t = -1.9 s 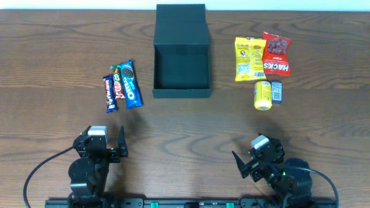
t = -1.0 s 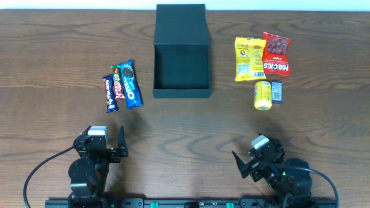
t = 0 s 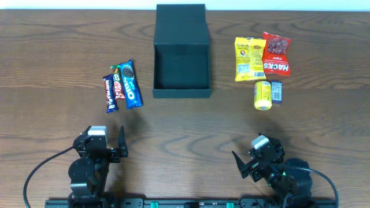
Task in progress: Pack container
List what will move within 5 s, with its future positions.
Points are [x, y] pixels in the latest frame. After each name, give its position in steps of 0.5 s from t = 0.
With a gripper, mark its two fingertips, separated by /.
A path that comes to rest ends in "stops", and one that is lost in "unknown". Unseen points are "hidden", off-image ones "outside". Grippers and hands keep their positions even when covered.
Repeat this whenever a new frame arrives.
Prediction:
dark box with open lid: [182, 51] [182, 51] [182, 51] [182, 51] [182, 51] [183, 55] [188, 69] [191, 77] [193, 83] stops
robot's right gripper: [233, 153]/[258, 136] [222, 155]/[238, 133] [219, 117]/[237, 102] [209, 44]/[235, 38] [194, 63]/[215, 57] [208, 76]/[208, 76] [223, 82]/[223, 82] [224, 102]/[224, 102] [208, 106]/[235, 105] [217, 103]/[223, 103] [221, 102]/[221, 102]

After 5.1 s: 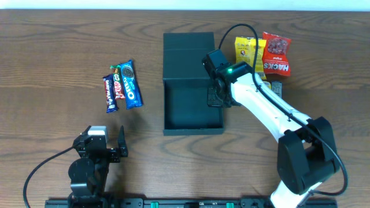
robot's left gripper: [91, 127]/[121, 127] [91, 127]/[121, 127] [91, 127]/[121, 127] [91, 127]/[121, 127] [111, 122]/[138, 128] [105, 108]/[133, 113] [109, 77]/[135, 79] [114, 78]/[139, 77] [114, 81]/[136, 78] [121, 82]/[137, 79] [126, 85]/[140, 83]
robot's right gripper: [221, 102]/[221, 102] [219, 103]/[223, 103] [213, 62]/[245, 59] [245, 55]/[280, 53] [239, 51]/[272, 47] [237, 43]/[271, 39] [239, 21]/[274, 14] [231, 29]/[262, 17] [228, 35]/[259, 23] stops

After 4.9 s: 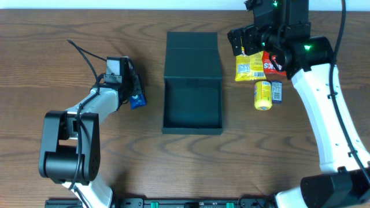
blue Oreo pack: [132, 84] [133, 82] [139, 75] [162, 78] [185, 81] [195, 91] [197, 98] hidden hidden [193, 102] [193, 102]
robot's left gripper: [126, 85]/[140, 83] [127, 85]/[137, 83] [134, 68]/[144, 68] [182, 72]/[188, 82] [187, 80]/[188, 91] [197, 90]/[195, 100] [197, 92]/[194, 102] [199, 82]/[194, 106] [199, 80]/[196, 106] [196, 96]/[196, 97] [201, 98]/[201, 99]
robot's right gripper: [228, 35]/[259, 25] [228, 36]/[259, 25] [248, 32]/[279, 25] [283, 29]/[317, 26] [291, 35]/[326, 34] [289, 44]/[324, 43] [289, 45]/[323, 44] stops

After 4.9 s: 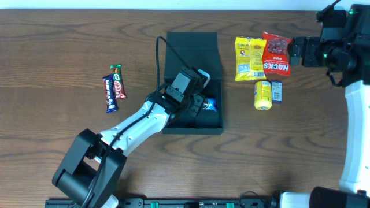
robot's left gripper: [198, 97]/[198, 97] [202, 99]/[202, 99] [192, 101]/[192, 101] [189, 103]/[190, 103] [191, 103]/[192, 103] [201, 105]/[201, 105] [212, 107]/[212, 107] [212, 105]/[212, 105] [212, 100]/[212, 100] [179, 69]/[179, 69] [112, 73]/[113, 73]

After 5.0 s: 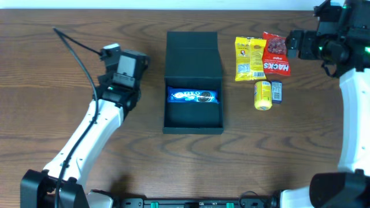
red Hacks candy bag: [276, 54] [276, 54] [276, 54] [276, 54] [276, 54] [275, 52] [275, 51] [284, 40] [294, 25] [267, 35] [189, 86]
robot's left gripper: [112, 73]/[113, 73] [103, 75]/[112, 71] [97, 73]/[124, 63] [98, 70]/[125, 60] stops
robot's right gripper: [286, 41]/[319, 42] [278, 40]/[308, 41] [263, 41]/[288, 42] [254, 46]/[273, 50] [287, 46]/[304, 56] [273, 55]/[288, 64] [274, 59]/[277, 61] [281, 58]/[281, 58] [298, 29]/[298, 29] [263, 51]/[263, 51] [195, 93]/[195, 93]

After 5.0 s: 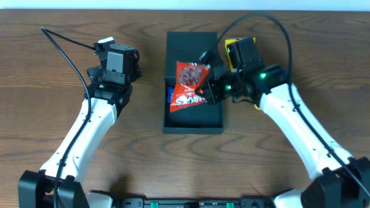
red Hacks candy bag: [189, 86] [185, 101] [181, 111] stops
robot's right gripper: [195, 93]/[195, 93] [191, 109]/[191, 109] [185, 114]/[185, 114] [178, 114]/[195, 109] [183, 101]/[183, 101] [184, 110]/[184, 110] [186, 105]/[186, 105] [175, 117]/[175, 117] [184, 103]/[184, 103] [198, 110]/[198, 110] [189, 114]/[189, 114]

